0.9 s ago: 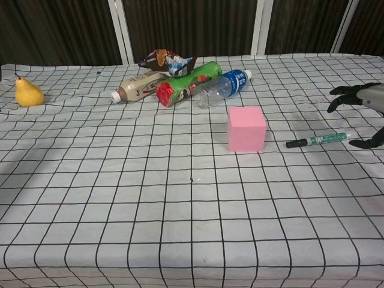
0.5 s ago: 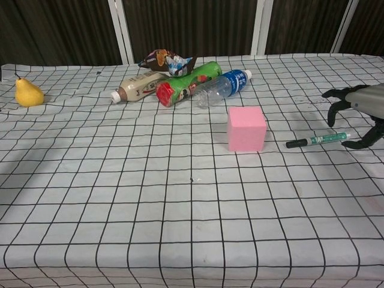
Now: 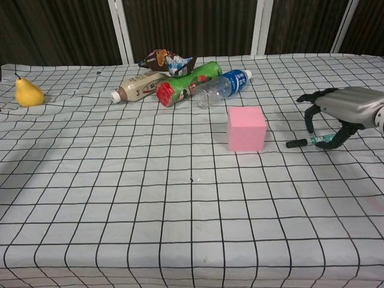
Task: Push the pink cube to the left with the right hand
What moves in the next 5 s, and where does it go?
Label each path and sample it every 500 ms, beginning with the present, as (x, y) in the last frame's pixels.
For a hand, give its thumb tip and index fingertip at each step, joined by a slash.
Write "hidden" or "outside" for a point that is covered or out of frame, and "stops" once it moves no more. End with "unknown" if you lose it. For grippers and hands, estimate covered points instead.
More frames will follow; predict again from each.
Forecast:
pink cube: (247, 128) (247, 128) (247, 128) (247, 128) (247, 128) (247, 128) (247, 128) (226, 128) (180, 126) (149, 126) (146, 128)
green marker with black cap: (319, 140) (322, 144) (326, 145) (326, 146) (324, 146) (320, 148) (301, 138) (277, 134) (232, 131) (199, 133) (223, 129)
right robot hand: (316, 145)/(311, 133) (310, 148)/(315, 140) (312, 149)/(317, 140) (311, 149)/(317, 140) (308, 150)/(314, 142) (302, 150)/(310, 142) (285, 141)/(292, 133) (263, 138)/(269, 129) (219, 135)/(225, 126) (185, 136)/(192, 127) (209, 133)/(215, 124)

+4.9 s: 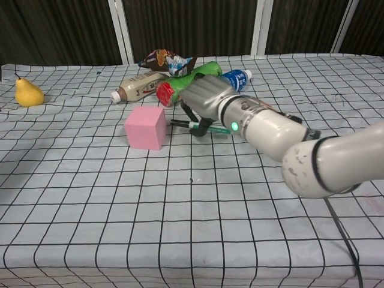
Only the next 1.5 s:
green marker with black cap: (203, 127) (302, 136) (318, 140) (317, 141)
right robot hand: (190, 131)/(196, 122) (286, 141)/(293, 131) (309, 141)/(299, 128) (349, 156)/(320, 105)

